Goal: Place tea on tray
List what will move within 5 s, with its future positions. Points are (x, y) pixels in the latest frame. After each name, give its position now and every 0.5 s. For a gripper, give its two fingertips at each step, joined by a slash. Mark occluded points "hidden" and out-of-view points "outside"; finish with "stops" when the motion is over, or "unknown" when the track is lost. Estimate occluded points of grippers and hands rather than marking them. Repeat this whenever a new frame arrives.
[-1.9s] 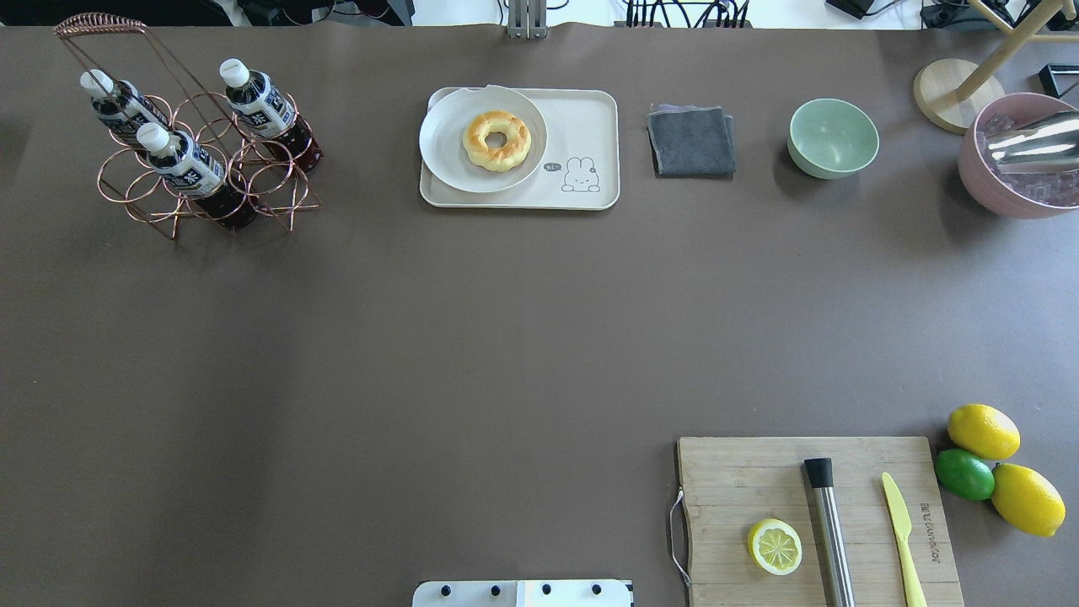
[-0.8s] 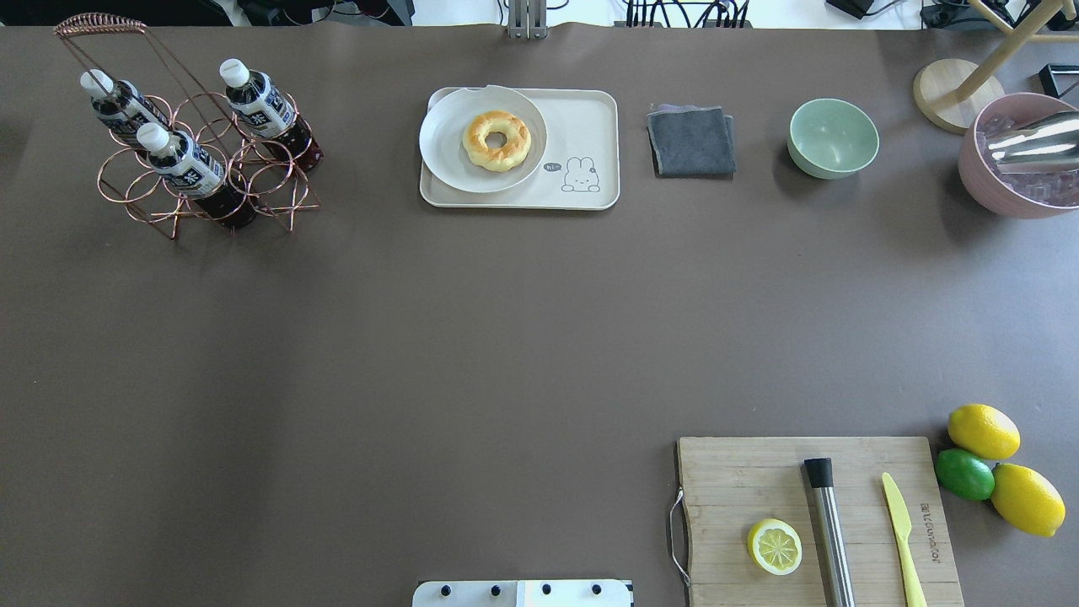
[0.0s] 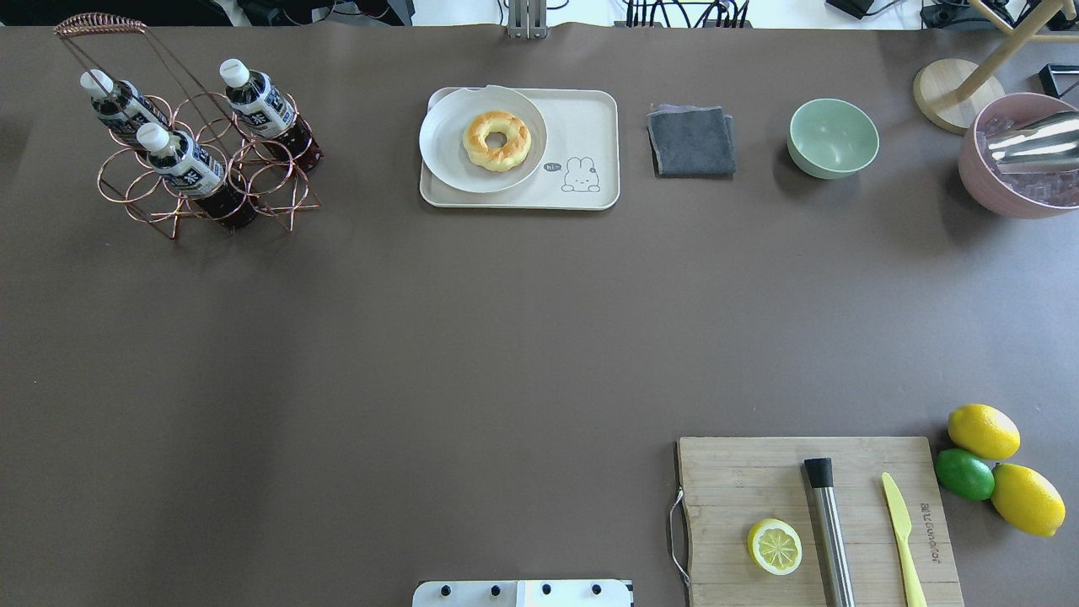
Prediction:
robot's left gripper: outside outside outside outside outside outside/(52, 161) (68, 122)/(140, 127) (116, 132)/(183, 135) (125, 137)/(185, 140) (148, 141)/(178, 141) (147, 130)/(171, 129)

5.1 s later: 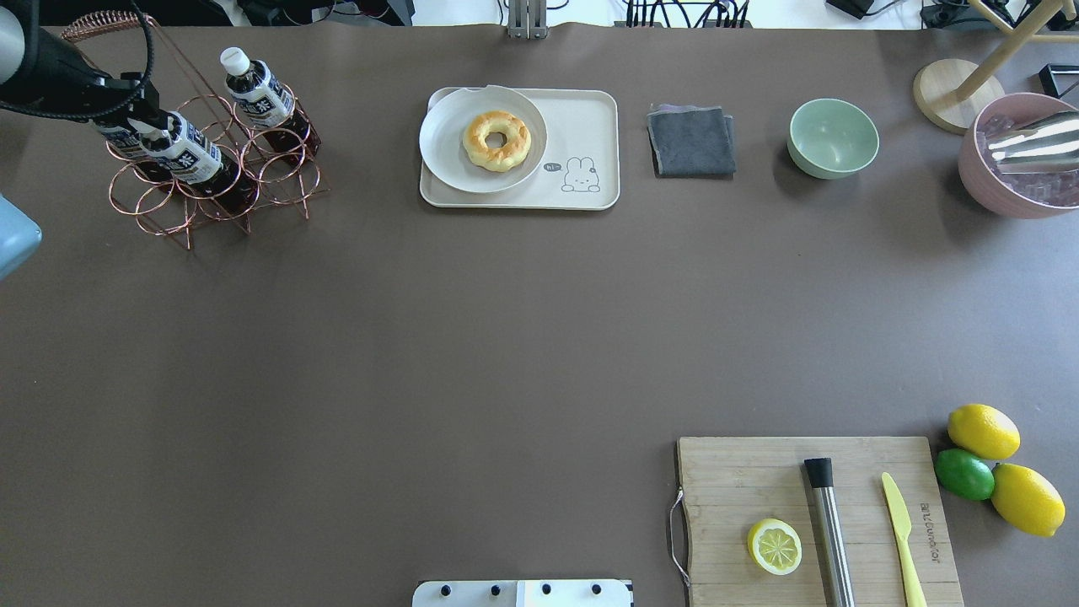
tea bottle with white cap: (196, 162) (177, 118) (263, 169) (418, 269) (493, 324) (515, 362) (531, 376) stops
robot's left gripper: (139, 122)/(164, 120) (98, 64)/(125, 59) (183, 113)/(214, 106) (370, 234)/(402, 228) (474, 299)/(504, 296) (495, 343)/(524, 339) (510, 356)/(539, 353) (510, 357)/(538, 354) (482, 350)/(551, 343) (437, 308)/(519, 305) (287, 232)/(369, 241)
robot's right gripper: outside outside outside outside outside outside outside outside (1072, 230)/outside (960, 203)/(1018, 209) (759, 216)/(824, 233)

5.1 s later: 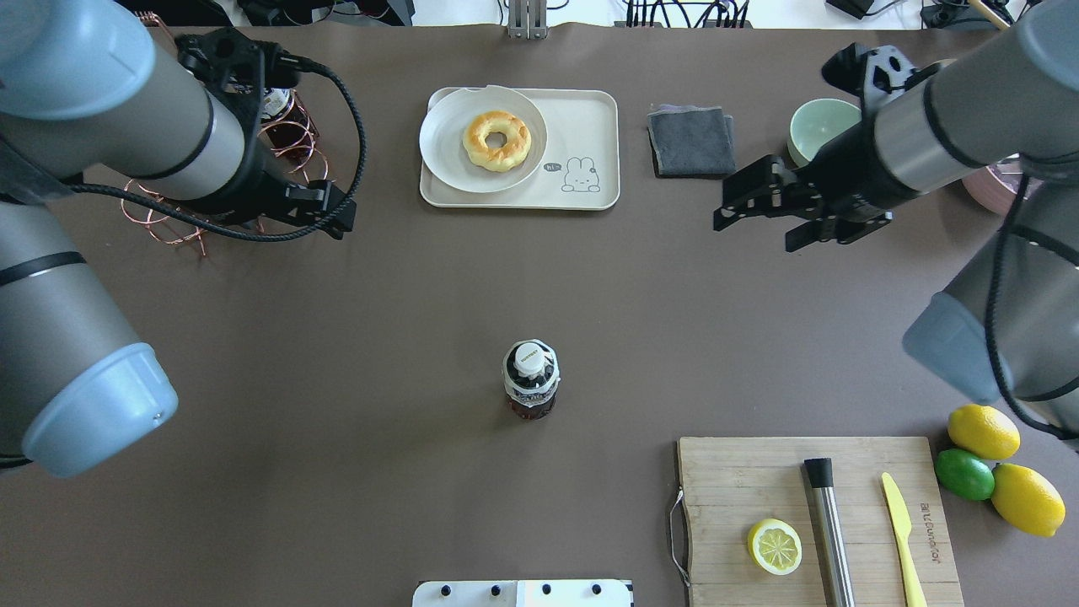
tea bottle with white cap: (531, 378) (531, 378) (531, 378) (531, 378) (531, 378) (531, 378) (531, 374) (536, 327) (578, 230) (586, 139) (589, 117)
robot's left gripper: (258, 220)/(340, 231) (144, 183)/(226, 201) (72, 168)/(151, 191) (70, 167)/(148, 191) (70, 167)/(148, 190) (69, 179)/(146, 201) (68, 183)/(144, 204) (8, 176)/(86, 198) outside outside outside
robot's right gripper: (718, 224)/(785, 243) (578, 272)/(658, 287) (527, 318)/(610, 326) (501, 334)/(578, 331) (496, 357)/(568, 349) (497, 366)/(558, 358) (513, 365)/(541, 361) (518, 312)/(547, 309) (572, 193)/(601, 190) (578, 98)/(604, 96) (580, 80)/(605, 79)

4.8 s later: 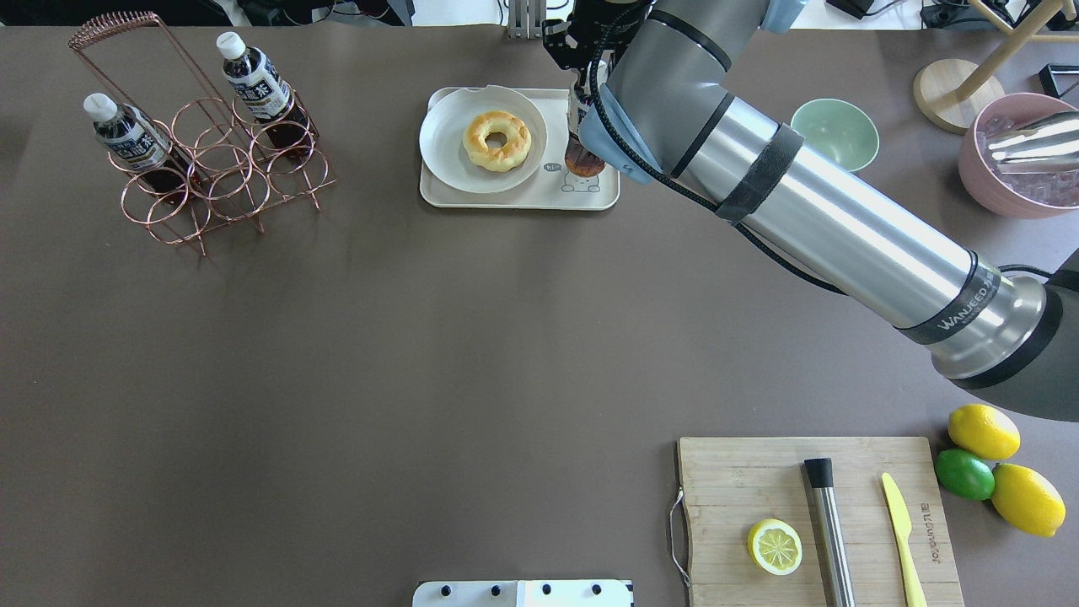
robot's right gripper: (580, 81)/(605, 80) (581, 80)/(605, 79) (581, 79)/(605, 78) (563, 65)/(629, 61) (671, 86)/(740, 81) (874, 141)/(944, 123) outside outside outside outside outside

